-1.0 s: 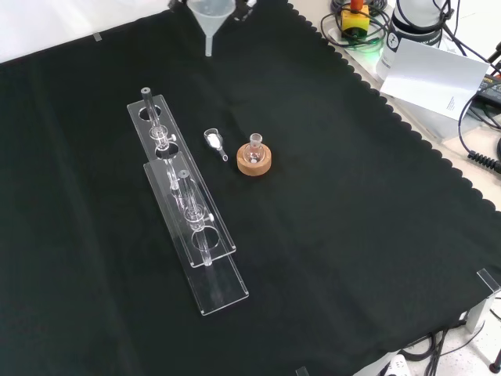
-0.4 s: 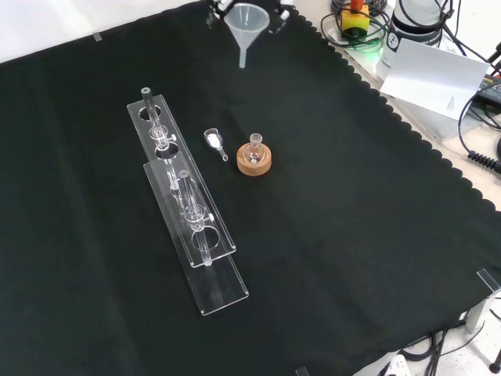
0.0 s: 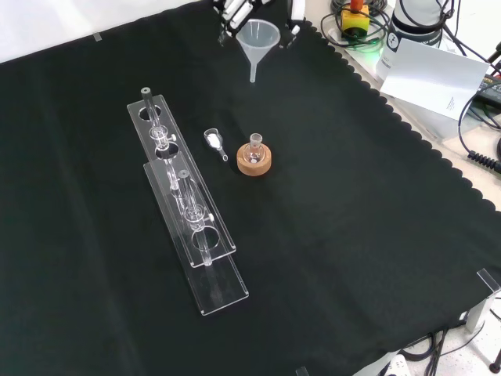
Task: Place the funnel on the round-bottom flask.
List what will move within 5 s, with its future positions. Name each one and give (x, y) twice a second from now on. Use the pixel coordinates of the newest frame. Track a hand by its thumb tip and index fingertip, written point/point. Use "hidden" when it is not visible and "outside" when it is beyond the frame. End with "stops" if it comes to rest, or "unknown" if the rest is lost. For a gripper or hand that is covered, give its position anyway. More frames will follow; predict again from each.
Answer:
translucent plastic funnel: (257, 42) (260, 61) (267, 70) (275, 85) (272, 90) (264, 101) (260, 103) (255, 104) stops
white five-fingered robot hand: (283, 44)/(229, 35) (286, 61)/(233, 57) (293, 70)/(239, 67) (300, 82)/(247, 85) (297, 88)/(245, 91) (289, 99)/(237, 103) (284, 100)/(233, 103) (279, 101)/(229, 104) (281, 101)/(231, 105) stops

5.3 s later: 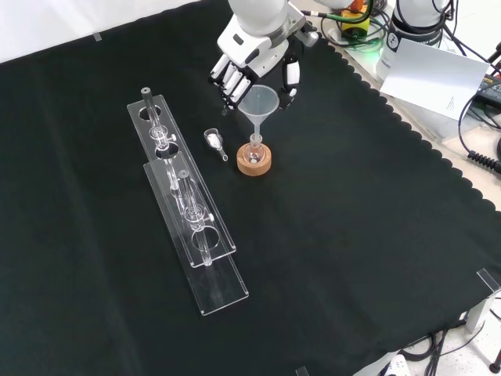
translucent plastic funnel: (258, 107) (257, 109) (254, 111) (251, 112) (250, 112) (254, 116) (252, 122) stops
white five-fingered robot hand: (282, 104)/(232, 108) (280, 106)/(230, 110) (277, 107)/(227, 111) (275, 108)/(225, 112) (273, 108)/(224, 113) (276, 111)/(227, 117) (275, 114)/(226, 121) (276, 113)/(224, 118) (279, 109)/(220, 112) (280, 100)/(216, 103) (275, 79)/(207, 75)

